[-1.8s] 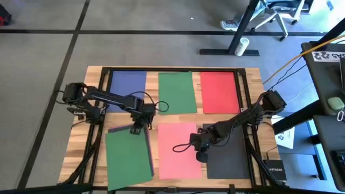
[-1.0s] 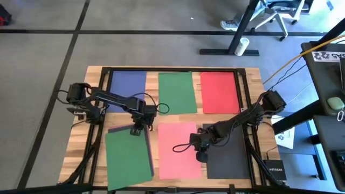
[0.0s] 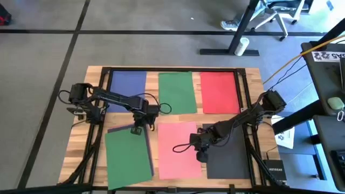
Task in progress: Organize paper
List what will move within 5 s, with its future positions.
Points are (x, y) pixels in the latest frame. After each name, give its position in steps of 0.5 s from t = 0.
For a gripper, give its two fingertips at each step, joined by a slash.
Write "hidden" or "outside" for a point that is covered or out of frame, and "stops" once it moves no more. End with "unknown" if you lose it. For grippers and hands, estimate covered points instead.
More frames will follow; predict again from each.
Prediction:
green paper sheet: (127, 157) (127, 157) (127, 157) (127, 157) (127, 156) (127, 156) (137, 136) (149, 117) (161, 102) (166, 98) (170, 95)
left gripper: (144, 130)/(153, 131) (144, 131)/(152, 131) (144, 131)/(152, 132) (144, 131)/(152, 132) (144, 130)/(152, 132) (144, 130)/(152, 131) (151, 114)/(160, 116) (163, 96)/(171, 98) (175, 80)/(182, 82) (179, 75)/(186, 76) (181, 73)/(187, 74)
right gripper: (197, 148)/(197, 142) (197, 148)/(197, 142) (197, 148)/(197, 142) (197, 148)/(197, 142) (197, 148)/(197, 142) (197, 148)/(197, 142) (197, 148)/(197, 142) (196, 145)/(196, 140) (194, 140)/(194, 135) (194, 129)/(194, 124) (195, 118)/(195, 113)

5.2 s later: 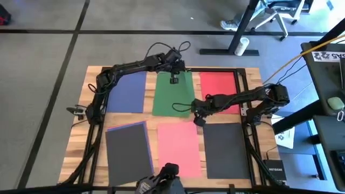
left gripper: (183, 72)/(188, 72) (183, 71)/(188, 71) (183, 71)/(188, 71) (182, 71)/(188, 70) (181, 68)/(187, 67) (177, 77)/(183, 77) (174, 85)/(180, 85) (172, 89)/(178, 89) (171, 94)/(176, 93) (164, 100)/(169, 99) (156, 106)/(160, 105)
right gripper: (196, 115)/(196, 110) (196, 112)/(196, 107) (196, 112)/(196, 107) (196, 112)/(196, 107) (196, 112)/(196, 107) (196, 113)/(196, 108) (198, 113)/(197, 108) (199, 111)/(198, 107) (199, 108)/(199, 106) (195, 104)/(195, 102) (198, 108)/(198, 106)

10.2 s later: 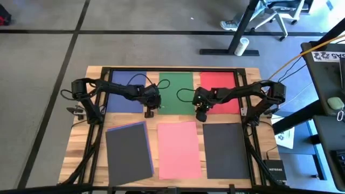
black paper sheet: (128, 155) (128, 155) (128, 155) (128, 155) (128, 155) (128, 154) (129, 153) (129, 154) (131, 151) (133, 145) (135, 143)
blue paper sheet: (129, 153) (129, 153) (129, 153) (129, 153) (129, 152) (130, 152) (130, 151) (130, 152) (132, 149) (134, 144) (135, 142)
red paper sheet: (129, 151) (129, 151) (129, 151) (129, 151) (129, 151) (130, 151) (130, 151) (131, 151) (132, 148) (135, 143) (136, 141)
left gripper: (158, 108)/(161, 107) (151, 112)/(156, 111) (142, 122)/(149, 122) (141, 128)/(148, 129) (143, 126)/(149, 127) (143, 125)/(150, 127) (142, 126)/(148, 128) (140, 128)/(146, 130) (138, 125)/(145, 128) (137, 120)/(143, 123) (139, 118)/(144, 121)
right gripper: (196, 109)/(196, 106) (195, 108)/(195, 104) (195, 108)/(195, 104) (194, 110)/(194, 107) (193, 109)/(193, 106) (192, 109)/(192, 106) (192, 109)/(192, 106) (192, 109)/(192, 106) (190, 111)/(190, 108) (180, 116)/(180, 113) (157, 128)/(156, 124)

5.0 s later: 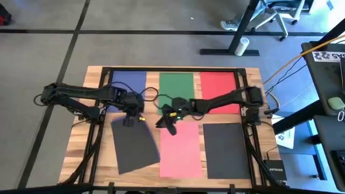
blue paper sheet: (135, 142) (136, 142) (136, 141) (136, 142) (135, 144) (134, 139) (135, 136) stops
red paper sheet: (136, 141) (136, 141) (136, 140) (136, 140) (136, 141) (135, 136) (136, 133) stops
left gripper: (139, 118)/(144, 121) (139, 118)/(144, 121) (139, 119)/(144, 121) (138, 120)/(143, 122) (137, 121)/(142, 123) (136, 119)/(141, 121) (134, 121)/(139, 123) stops
right gripper: (157, 128)/(156, 124) (145, 130)/(143, 127) (147, 124)/(145, 121) (148, 127)/(147, 123) (154, 134)/(151, 128) (153, 133)/(151, 127) (153, 132)/(151, 127) (153, 132)/(151, 127) (153, 132)/(151, 127) (153, 134)/(151, 128) (157, 142)/(155, 135)

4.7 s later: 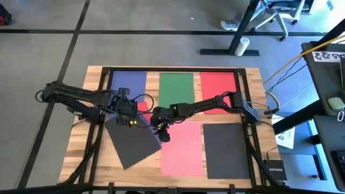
right gripper: (154, 135)/(151, 128) (160, 146)/(157, 139) (162, 153)/(159, 146) (159, 156)/(157, 149) (157, 155)/(155, 149) (157, 155)/(155, 149) (157, 156)/(155, 150) stops

